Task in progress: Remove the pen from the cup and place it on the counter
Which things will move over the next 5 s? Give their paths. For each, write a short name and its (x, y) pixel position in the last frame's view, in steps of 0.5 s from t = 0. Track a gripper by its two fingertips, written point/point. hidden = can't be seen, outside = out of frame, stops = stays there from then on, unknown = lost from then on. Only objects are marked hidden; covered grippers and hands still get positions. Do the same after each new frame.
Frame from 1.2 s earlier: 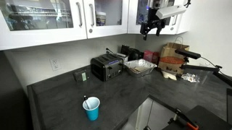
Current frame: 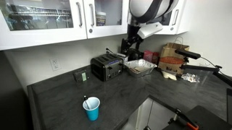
gripper: (136, 49)/(126, 55) (115, 74)/(106, 81) (105, 83)/(97, 92) (105, 83)/(97, 91) (97, 90)/(90, 102) (94, 99)/(88, 108) (91, 101)/(87, 106) (91, 101)/(87, 105) (92, 103)/(89, 108) (90, 102)/(88, 104) (87, 100)/(85, 102)

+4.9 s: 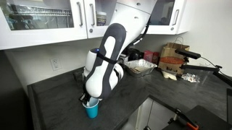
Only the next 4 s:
white pen with black cap: (89, 104) (100, 94) (110, 84) (113, 86) (110, 96) (107, 105) (110, 106) (116, 102) (116, 103)
gripper: (87, 100)/(85, 103) (93, 85)/(91, 87) (102, 72)/(100, 74) (116, 86)/(114, 88) (107, 94)/(104, 95) (108, 99)/(105, 100) (111, 101)/(108, 102) (117, 97)/(114, 98) (114, 91)/(106, 94)

